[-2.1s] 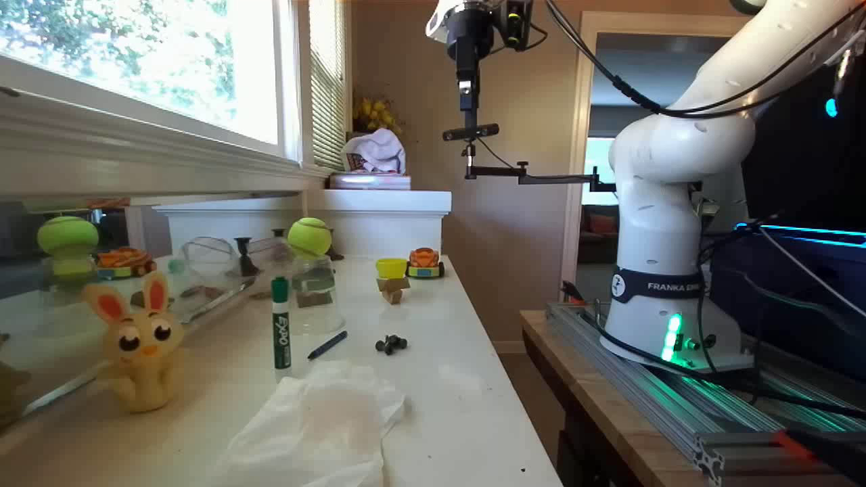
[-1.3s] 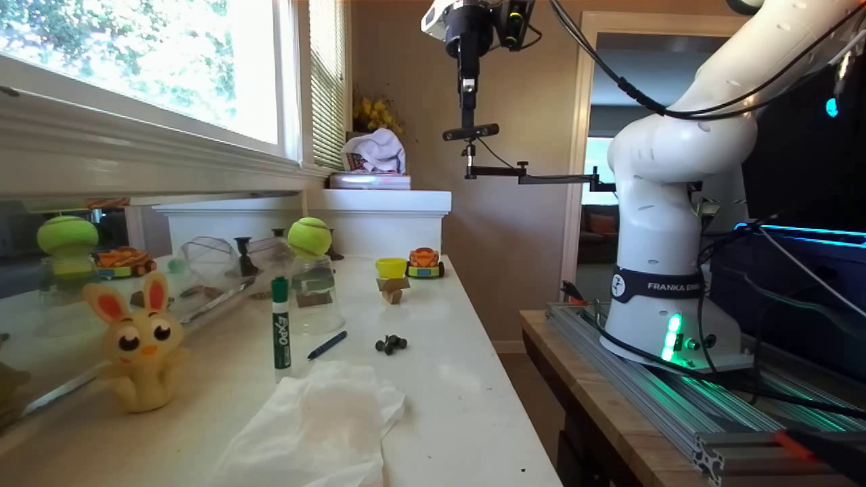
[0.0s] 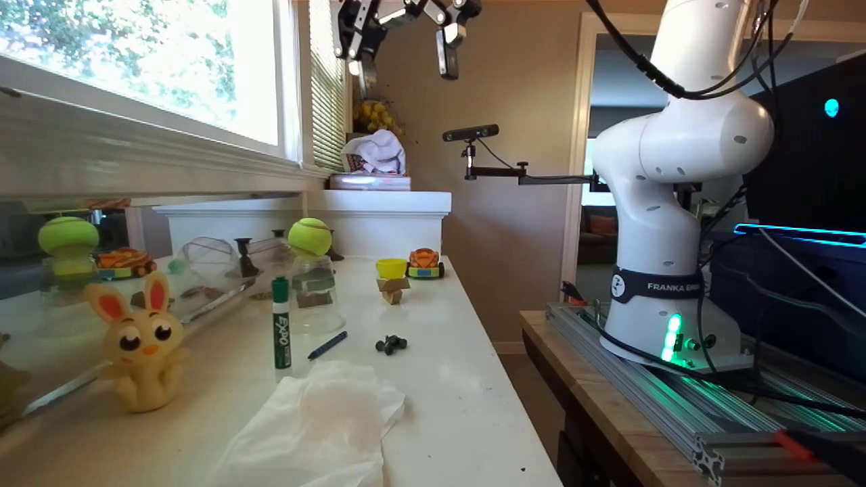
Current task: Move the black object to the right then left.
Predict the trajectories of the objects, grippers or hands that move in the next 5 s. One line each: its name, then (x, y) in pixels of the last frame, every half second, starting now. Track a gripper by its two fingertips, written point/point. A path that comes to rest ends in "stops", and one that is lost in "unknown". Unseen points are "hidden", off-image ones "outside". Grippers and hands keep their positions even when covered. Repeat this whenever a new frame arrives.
black two-finger gripper: (371, 99)/(449, 78) (352, 97)/(442, 77) (343, 122)/(437, 106) (242, 133)/(383, 134) (153, 149)/(347, 142) (87, 172)/(329, 142) (20, 194)/(311, 142) (0, 296)/(284, 208) (0, 419)/(221, 306) (0, 483)/(232, 475) (0, 486)/(237, 486)

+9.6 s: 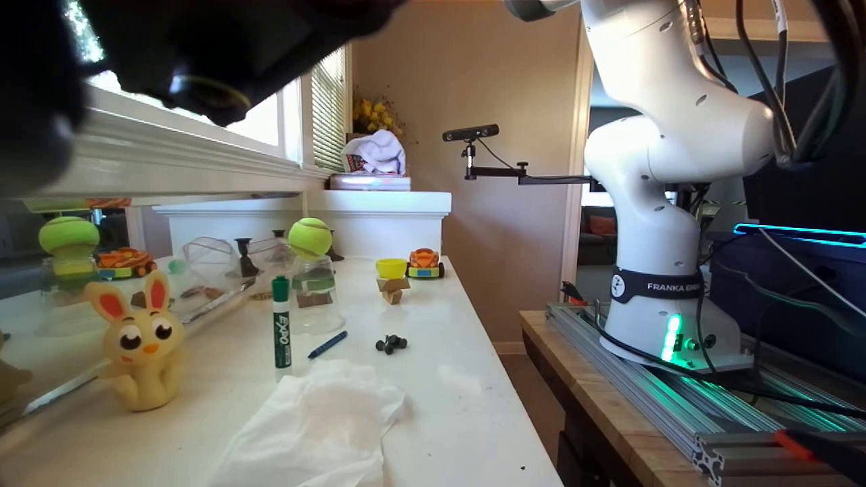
black clamp with knob: hidden hidden hidden hidden hidden (353, 468) (350, 457) (350, 457) (350, 457) (328, 460) (298, 464)
black two-finger gripper: outside outside outside outside (336, 486)/(352, 486) (348, 456)/(460, 486) (361, 411)/(585, 480) (344, 395)/(527, 463) (327, 380)/(468, 446) (309, 404)/(413, 453) (290, 442)/(359, 468)

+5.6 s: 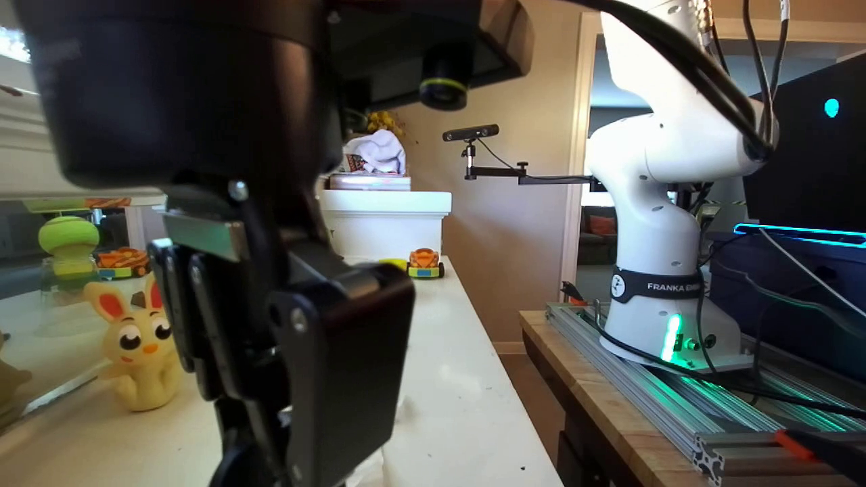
black clamp with knob: (261, 468) (252, 475) (244, 480) (244, 482) (249, 484) hidden hidden (214, 484) stops
black two-finger gripper: (268, 486)/(295, 486) outside outside outside outside outside outside (482, 164)/(498, 174) (489, 173)/(512, 188) (502, 190)/(539, 214) (515, 208)/(566, 239)

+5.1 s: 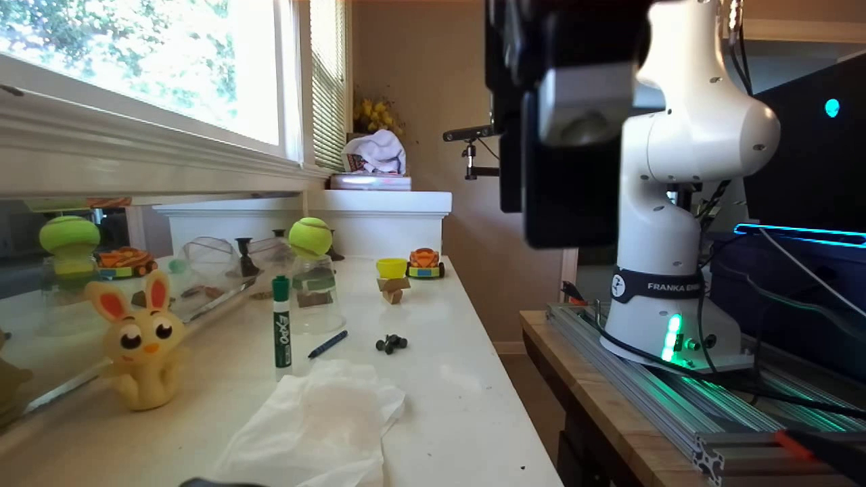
black two-finger gripper: (518, 212)/(574, 246) (524, 227)/(536, 263) (561, 204)/(535, 223) (571, 179)/(530, 184) (550, 155)/(509, 148) (528, 122)/(495, 100) (551, 111)/(531, 91) (574, 99)/(568, 82) (580, 95)/(584, 83) (536, 111)/(540, 108) (498, 129)/(500, 132)

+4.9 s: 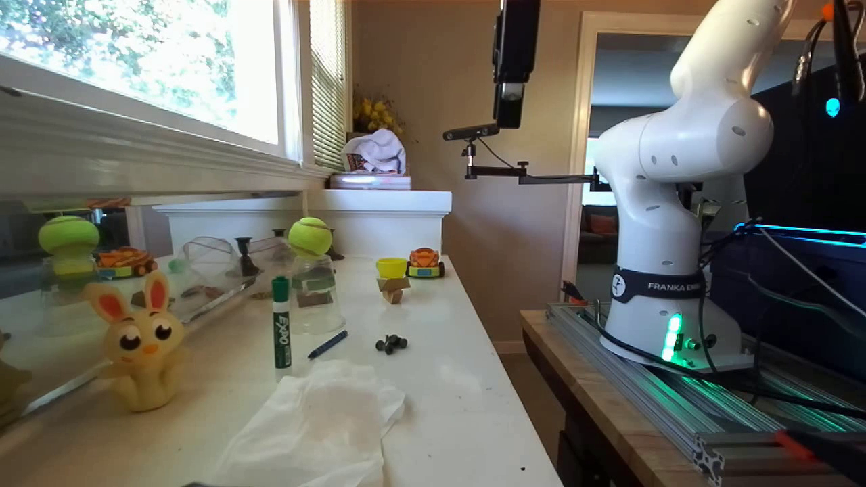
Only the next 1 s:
black two-finger gripper: (505, 123)/(507, 127) (480, 142)/(481, 143) (479, 145)/(492, 142)

